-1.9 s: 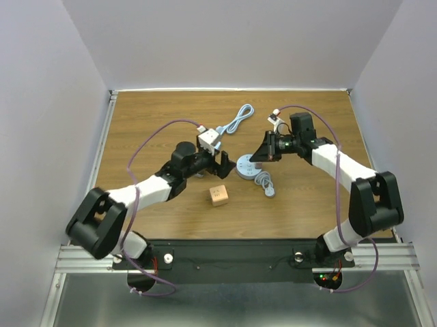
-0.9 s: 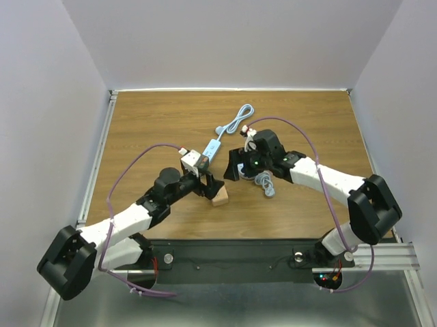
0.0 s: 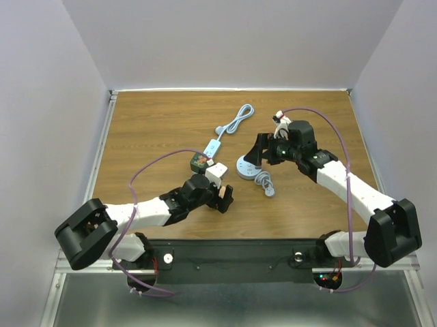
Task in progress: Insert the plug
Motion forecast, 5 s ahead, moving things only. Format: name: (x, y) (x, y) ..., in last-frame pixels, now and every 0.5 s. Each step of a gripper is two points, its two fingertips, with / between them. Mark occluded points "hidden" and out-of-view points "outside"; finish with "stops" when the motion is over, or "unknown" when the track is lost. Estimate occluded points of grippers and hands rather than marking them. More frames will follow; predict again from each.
orange cube adapter: (221, 196) (228, 197) (239, 169) (240, 145) (243, 142) (248, 149) (247, 149) (244, 148) (244, 146) (247, 143) (238, 131)
robot's left gripper: (215, 187)/(232, 198) (221, 193)/(233, 201) (230, 164)/(244, 172) (236, 140)/(251, 150) (239, 139)/(254, 149) (243, 143)/(257, 155) (242, 145)/(255, 156) (242, 145)/(255, 156) (241, 145)/(258, 160) (238, 159)/(255, 176) (201, 152)/(220, 157)
robot's right gripper: (243, 158)/(259, 156) (244, 158)/(260, 156) (246, 153)/(262, 156) (244, 139)/(259, 146) (244, 138)/(258, 147) (244, 136)/(258, 146) (243, 139)/(256, 149) (244, 145)/(254, 153) (244, 148)/(254, 153) (246, 143)/(257, 145) (236, 131)/(245, 125)

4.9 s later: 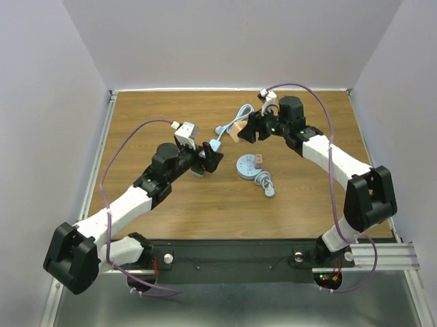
orange cube adapter: (238, 131) (234, 125) (234, 129) (236, 133) (239, 143) (237, 148) (235, 149) stops
long light blue power strip: (207, 158) (207, 158) (208, 158) (213, 159) (222, 164) (225, 167) stops
robot's left gripper: (204, 148)/(223, 155) (187, 161)/(208, 163) (190, 162)/(210, 164) (199, 161)/(213, 166) (214, 166)/(227, 173) stops
robot's right gripper: (238, 134)/(248, 128) (232, 128)/(240, 120) (232, 132)/(240, 124) (235, 137)/(243, 129) (237, 148)/(244, 139) (236, 152)/(242, 143) (232, 156)/(238, 148) stops

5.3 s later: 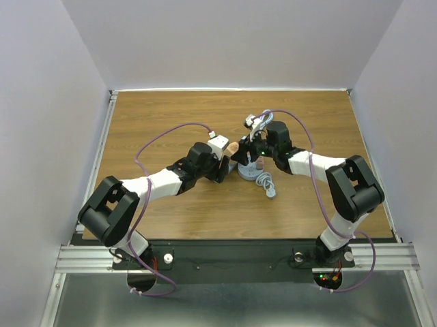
robot's right gripper: (230, 157)/(238, 148) (228, 157)/(236, 148) (230, 159)/(238, 149) (230, 159)/(238, 149) (230, 159)/(239, 149) (231, 159)/(239, 149) (229, 158)/(238, 148) (229, 158)/(238, 148) (229, 157)/(238, 148) (229, 166)/(239, 157) (229, 166)/(243, 155)

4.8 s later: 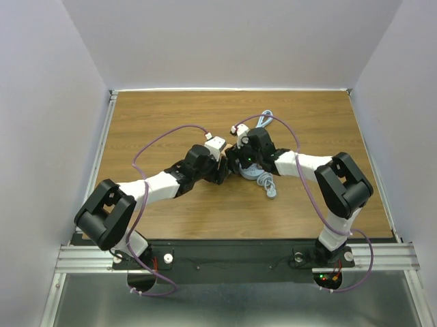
robot's right gripper: (227, 165)/(241, 155) (230, 163)/(246, 152) (226, 159)/(241, 146) (222, 159)/(235, 146) (223, 158)/(232, 149) (224, 160)/(233, 151) (228, 164)/(237, 155) (227, 163)/(236, 154) (227, 166)/(237, 157) (225, 167)/(235, 158) (225, 169)/(237, 161)

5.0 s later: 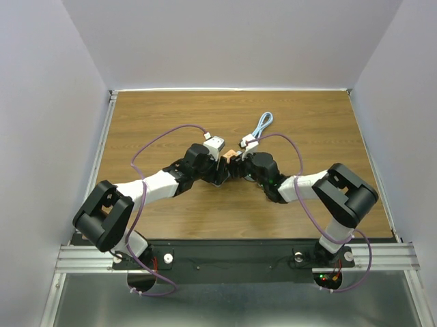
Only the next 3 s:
robot's left gripper: (213, 170)/(226, 176) (211, 170)/(224, 176) (211, 170)/(224, 176) (210, 171)/(224, 177) (209, 172)/(224, 178) (202, 146)/(224, 153) (151, 118)/(175, 112)
robot's right gripper: (225, 169)/(237, 161) (224, 169)/(236, 163) (224, 168)/(236, 161) (228, 169)/(246, 161) (241, 154)/(263, 148) (275, 137)/(297, 138) (307, 121)/(331, 129)

